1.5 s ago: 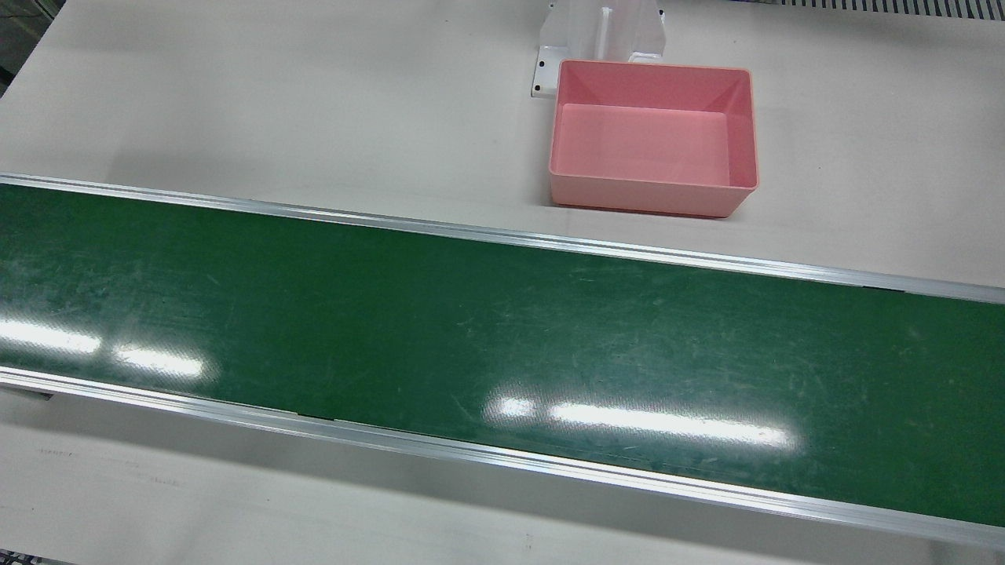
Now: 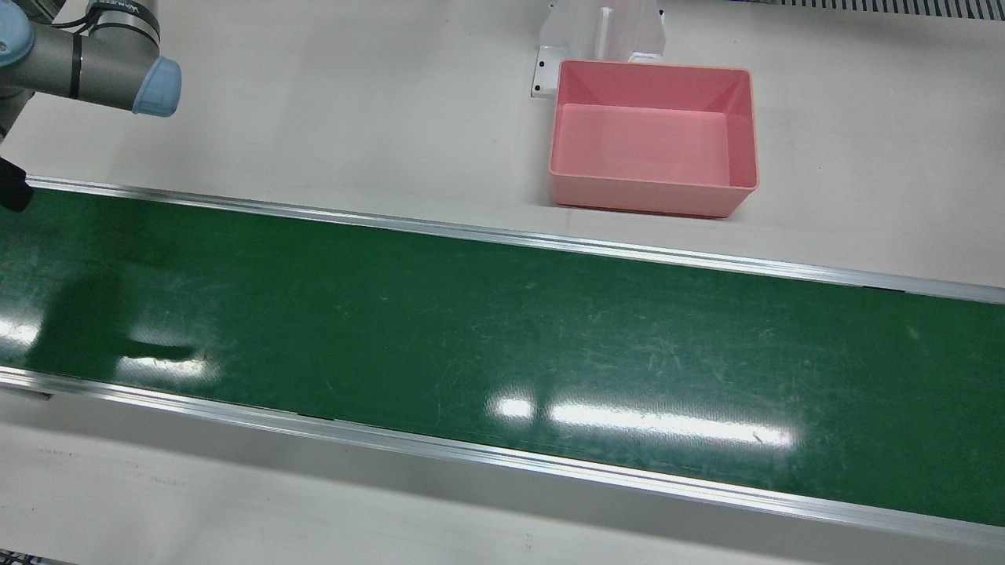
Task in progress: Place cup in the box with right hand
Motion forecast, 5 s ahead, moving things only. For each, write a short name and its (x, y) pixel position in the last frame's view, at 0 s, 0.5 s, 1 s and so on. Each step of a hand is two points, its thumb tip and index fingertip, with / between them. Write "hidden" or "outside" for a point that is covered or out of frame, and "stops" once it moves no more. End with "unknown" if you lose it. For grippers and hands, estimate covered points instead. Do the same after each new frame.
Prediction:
light blue plastic cup: hidden hidden hidden hidden (996, 436) (976, 429) (943, 417) (888, 408) (835, 400) (781, 392) (728, 384)
five-fingered robot hand: outside outside outside (241, 230)/(178, 364) (259, 271)/(205, 390) (262, 294)/(218, 401) (257, 306)/(223, 402) (290, 281)/(215, 401) (311, 261)/(228, 392) (321, 254)/(247, 386) (329, 257)/(260, 384)

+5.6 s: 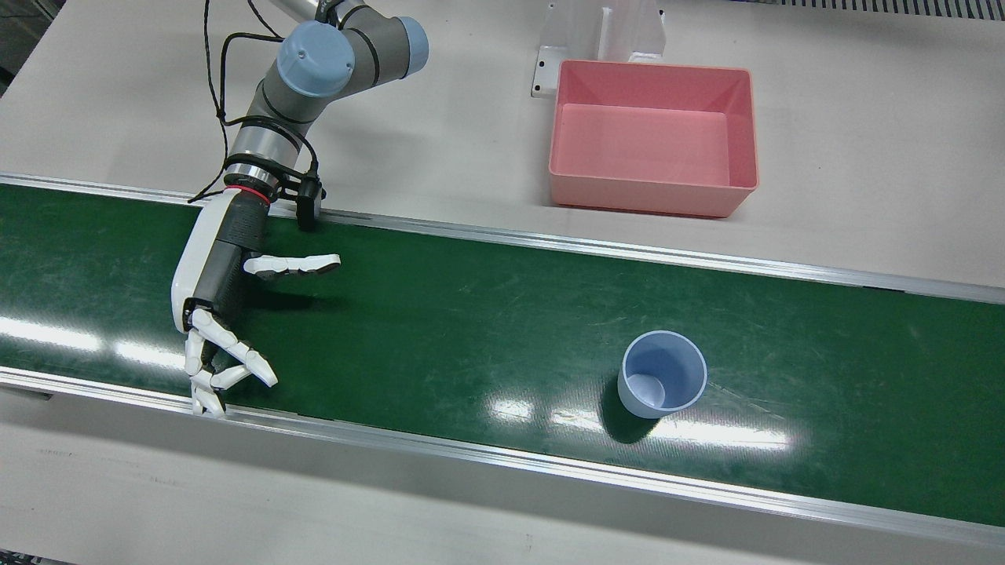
light blue plastic cup: (661, 374) (604, 366) (550, 359) (498, 351) (447, 344) (397, 337) (347, 330) (305, 325) (266, 318) (231, 311) (359, 207)
five-fingered robot hand: (339, 261)/(275, 383) (324, 268)/(261, 387) (318, 272)/(255, 390) (319, 273)/(256, 392) (326, 273)/(265, 391) (334, 272)/(275, 390) (341, 271)/(284, 389) (341, 270)/(282, 390) (323, 268)/(259, 383) (298, 265)/(226, 372) (406, 176)/(370, 256)

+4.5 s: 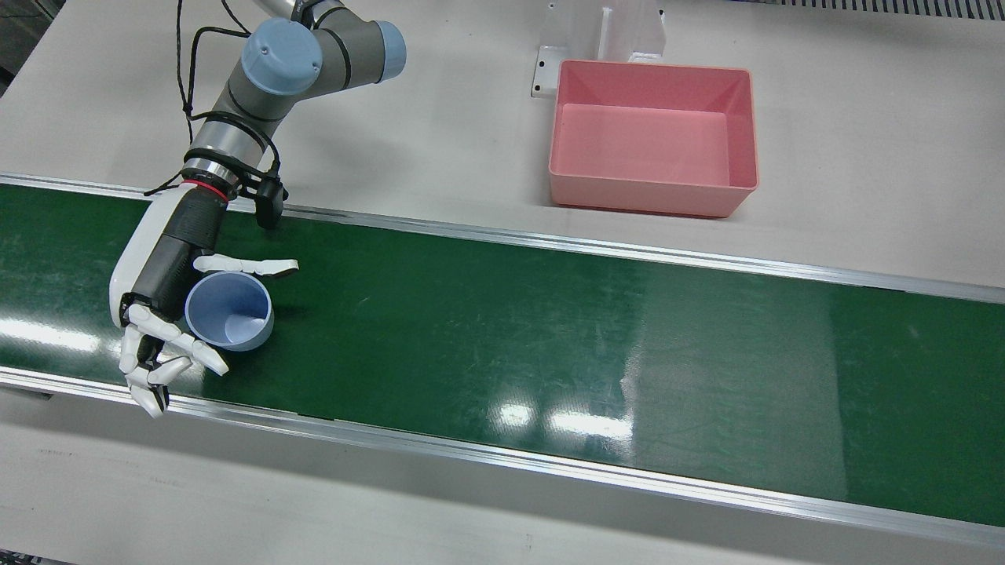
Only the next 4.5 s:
light blue plastic cup: (229, 311) (364, 203) (498, 96) (594, 32) (604, 66) (615, 99) (610, 115) (595, 119) (583, 119) (583, 119)
five-fingered robot hand: (297, 265)/(225, 372) (411, 172)/(375, 252) (525, 80)/(526, 131) (605, 22)/(633, 61) (613, 41)/(643, 101) (621, 60)/(653, 141) (598, 48)/(629, 130) (516, 30)/(547, 128) (402, 31)/(433, 169) outside

